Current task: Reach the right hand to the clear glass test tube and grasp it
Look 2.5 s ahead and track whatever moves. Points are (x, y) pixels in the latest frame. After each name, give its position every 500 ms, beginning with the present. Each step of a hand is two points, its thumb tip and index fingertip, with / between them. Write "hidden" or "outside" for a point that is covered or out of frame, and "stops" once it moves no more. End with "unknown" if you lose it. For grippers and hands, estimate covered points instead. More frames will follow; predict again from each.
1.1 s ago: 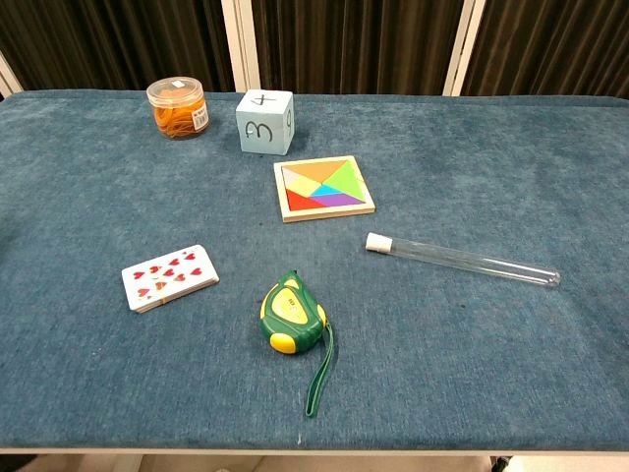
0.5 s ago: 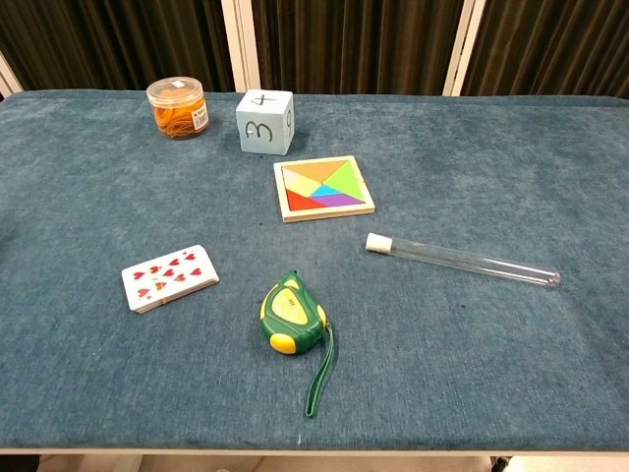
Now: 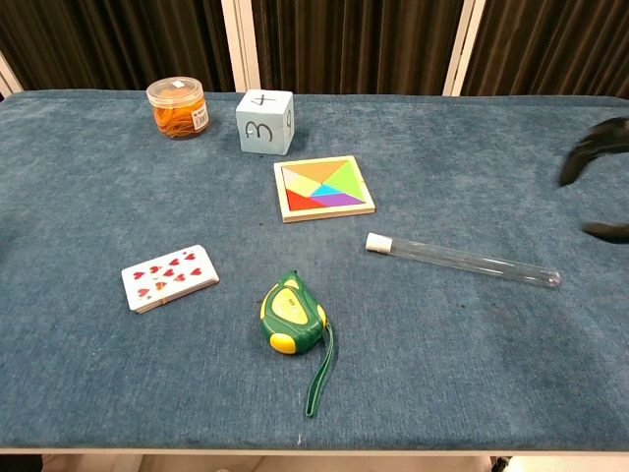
clear glass test tube with white stopper: (463, 261) (463, 261) (463, 261) (456, 259) (439, 257) (435, 210)
right robot hand: (583, 228)/(561, 184) (468, 241)/(456, 221) (449, 259)/(441, 233) (427, 264)/(422, 243) (408, 264)/(406, 244) (407, 209)/(406, 194)

